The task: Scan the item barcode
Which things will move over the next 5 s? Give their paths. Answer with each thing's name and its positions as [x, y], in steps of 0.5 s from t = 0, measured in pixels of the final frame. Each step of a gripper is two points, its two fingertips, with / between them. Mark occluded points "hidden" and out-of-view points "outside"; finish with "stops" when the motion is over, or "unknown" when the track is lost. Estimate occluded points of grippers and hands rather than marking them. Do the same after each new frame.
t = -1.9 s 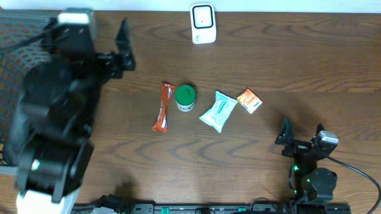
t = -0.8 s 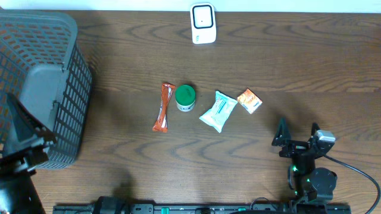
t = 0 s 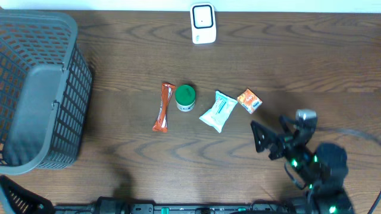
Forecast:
white jar with green lid: [185, 98] [185, 98] hidden [185, 98] [185, 98] [185, 98] [189, 98] [196, 99] [201, 99] stops
robot's left gripper: outside/[3, 173] outside/[2, 184] outside/[2, 182] outside/[4, 181] outside/[4, 181] outside/[4, 181] outside/[6, 178] outside/[22, 166] [21, 143]/[67, 128] [55, 132]/[92, 120] [72, 142]/[104, 130]
robot's right gripper: [253, 120]/[278, 116] [200, 102]/[232, 93] [162, 91]/[192, 89] [172, 79]/[201, 87] [173, 89]/[200, 99] [176, 101]/[196, 108] [179, 108]/[196, 110] [193, 103]/[209, 108] [190, 100]/[205, 105] [189, 101]/[204, 106] [187, 102]/[203, 107]

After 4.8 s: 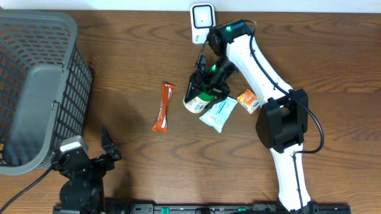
white jar with green lid: [199, 100] [200, 101] [201, 99] [206, 89] hidden hidden [222, 16] [269, 31] [310, 54] [348, 85] [372, 105]
robot's left gripper: [69, 139]/[103, 128] [75, 149]/[107, 137] [81, 167]/[112, 156] stops
robot's right gripper: [187, 102]/[203, 107] [188, 103]/[204, 107] [191, 102]/[207, 105] [192, 96]/[208, 98] [203, 21]/[220, 20] outside [201, 5]/[218, 4] [230, 20]/[249, 19] [352, 63]/[371, 73] [375, 96]/outside [368, 89]/outside

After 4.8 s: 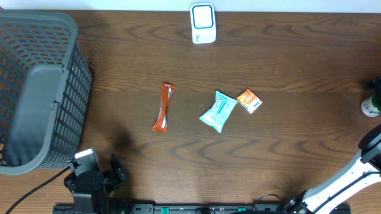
small orange packet: [249, 100] [249, 100] [249, 100] [249, 100] [249, 101] [249, 104] [247, 111] [241, 115] [238, 116] [225, 96] [210, 56]
robot's right gripper: [368, 91]/outside [380, 44]/outside [280, 47]/[305, 66] [241, 84]/[264, 100] [239, 92]/[261, 107] [242, 98]/[257, 107] [244, 114]/[261, 121] [232, 111]/[248, 120] [230, 111]/[245, 121] [218, 94]/[232, 102] [208, 43]/[221, 48]

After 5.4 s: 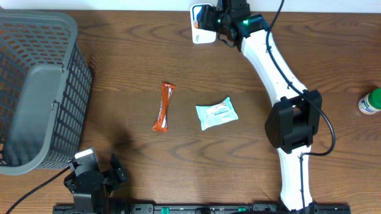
small orange packet: [199, 21] hidden hidden hidden [313, 50] [361, 99] [352, 127] stops
robot's right gripper: [198, 14]/[215, 17] outside/[217, 3] [199, 3]/[216, 5] [214, 24]/[229, 25] [311, 45]/[327, 49] [363, 90]/[379, 106] [350, 64]/[371, 87] [245, 73]/[272, 81] [202, 112]/[230, 106] [189, 115]/[216, 108] [198, 118]/[217, 113]

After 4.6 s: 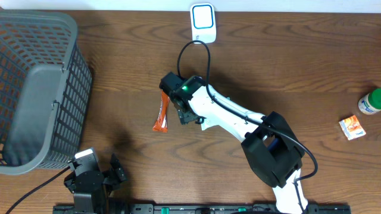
light teal wipes pack: [217, 114] [215, 113] [213, 114] [211, 109] [206, 116] [206, 125] [214, 123] [220, 124] [220, 124] [219, 125] [218, 128]
robot's right gripper: [192, 115]/[218, 108] [204, 118]/[212, 115] [207, 120]/[207, 120] [212, 114]/[212, 114] [206, 121]/[206, 121] [209, 131]/[209, 131] [228, 128]/[228, 128] [239, 124]/[257, 130] [224, 112]/[241, 103] [216, 123]/[226, 115] [216, 128]/[225, 121]

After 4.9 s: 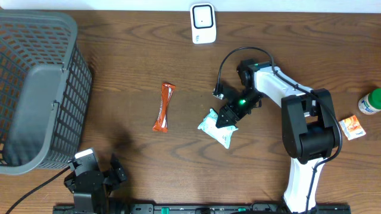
light teal wipes pack: [218, 128] [217, 130] [216, 130] [210, 113] [204, 96] [203, 65] [198, 21] [195, 20] [199, 24] [213, 36] [227, 49]
robot's right gripper: [218, 127]/[225, 122] [217, 129]/[223, 125] [219, 135]/[219, 135] [210, 110]/[210, 109] [206, 93]/[206, 93] [211, 58]/[211, 58] outside outside [193, 23]/[193, 22] [196, 28]/[196, 27] [242, 44]/[243, 44]

